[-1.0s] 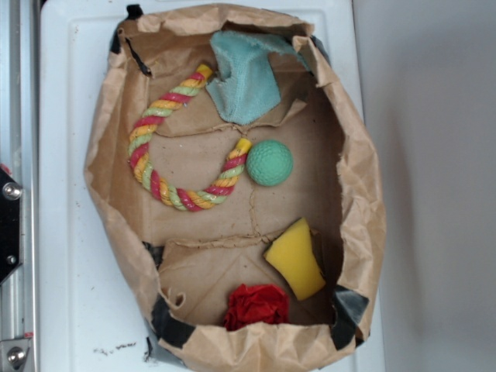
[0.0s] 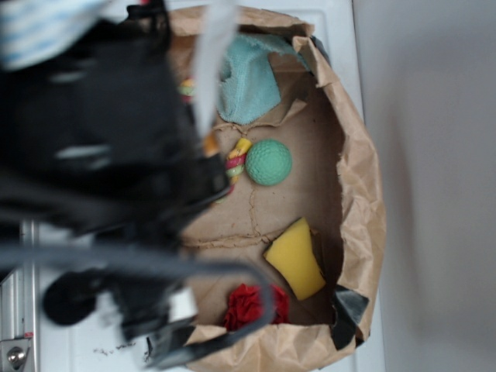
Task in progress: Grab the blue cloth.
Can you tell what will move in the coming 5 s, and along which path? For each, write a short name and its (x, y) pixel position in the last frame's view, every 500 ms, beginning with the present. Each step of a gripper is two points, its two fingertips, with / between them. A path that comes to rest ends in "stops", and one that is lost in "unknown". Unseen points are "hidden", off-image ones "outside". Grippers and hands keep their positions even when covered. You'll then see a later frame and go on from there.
black robot gripper: (183, 304)/(203, 163) (237, 264)/(216, 134) (271, 235)/(220, 126) (310, 187)/(213, 126) (285, 155)/(194, 120) (280, 142)/(206, 100) (278, 138)/(211, 95) (278, 139)/(211, 95) (271, 107)/(225, 81) (273, 85)/(246, 70) (277, 86)/(250, 71)

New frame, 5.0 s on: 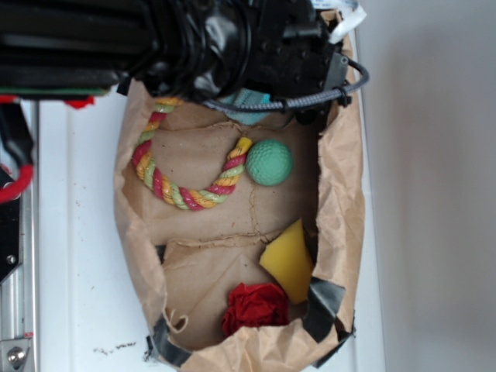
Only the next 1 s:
blue cloth: (250, 79) (235, 86) (180, 105)
black robot gripper: (277, 86)/(250, 71) (250, 84)/(226, 68) (190, 109)/(167, 91)

